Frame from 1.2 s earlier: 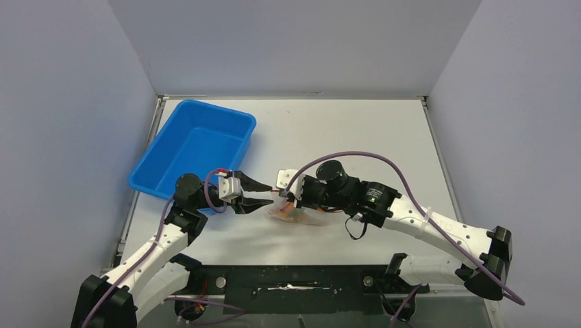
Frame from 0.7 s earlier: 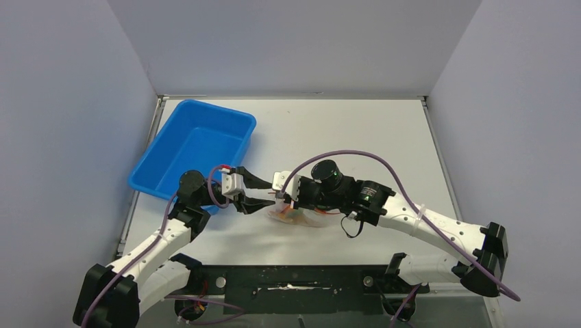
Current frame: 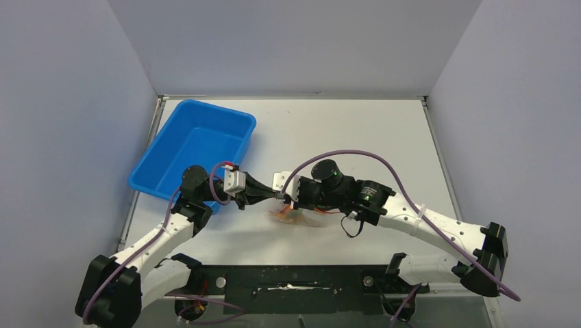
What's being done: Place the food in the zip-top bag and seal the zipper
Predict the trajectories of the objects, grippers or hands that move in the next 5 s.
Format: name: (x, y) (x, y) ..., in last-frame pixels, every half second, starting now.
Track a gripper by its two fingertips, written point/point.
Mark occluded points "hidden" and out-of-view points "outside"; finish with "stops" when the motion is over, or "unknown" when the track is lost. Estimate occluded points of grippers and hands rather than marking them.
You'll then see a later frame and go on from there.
clear zip-top bag with red zipper and toy food: (301, 207) (300, 203) (297, 201) (296, 201) (296, 202) (297, 202) (298, 202) (300, 207) (299, 208) (297, 198) (307, 183)
robot's left gripper: (277, 192)/(277, 194) (273, 186)/(273, 188) (266, 175)/(266, 177) (264, 173)/(265, 175) (263, 174)/(264, 176) (261, 172)/(262, 174) (261, 173)/(262, 174) (261, 175)/(262, 176) (260, 173)/(261, 175) (253, 159)/(259, 169) (241, 151)/(256, 165)
robot's right gripper: (284, 197)/(285, 193) (285, 193)/(285, 189) (295, 189)/(295, 185) (307, 190)/(307, 186) (320, 194)/(321, 190) (335, 198)/(336, 194) (346, 201)/(347, 197) (347, 202)/(348, 198) (343, 202)/(344, 198) (340, 183)/(343, 180) (353, 163)/(356, 161)

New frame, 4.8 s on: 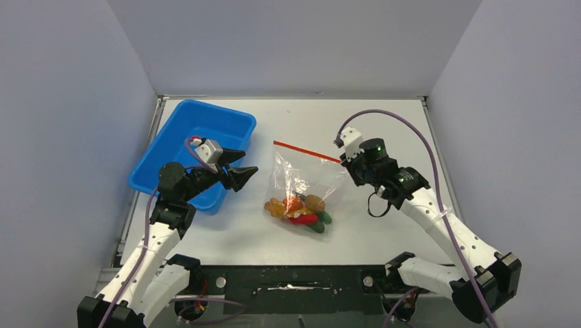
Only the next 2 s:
clear zip-top bag with red zipper and toy food: (304, 186) (312, 178) (316, 177) stops
robot's left gripper: (245, 152)/(257, 166) (235, 151)/(252, 159) (224, 149)/(243, 151) (220, 145)/(240, 146) (221, 143)/(239, 145)
robot's right gripper: (350, 170)/(353, 168) (355, 157)/(359, 155) (350, 152)/(374, 146) (353, 145)/(384, 143) (360, 145)/(389, 148)

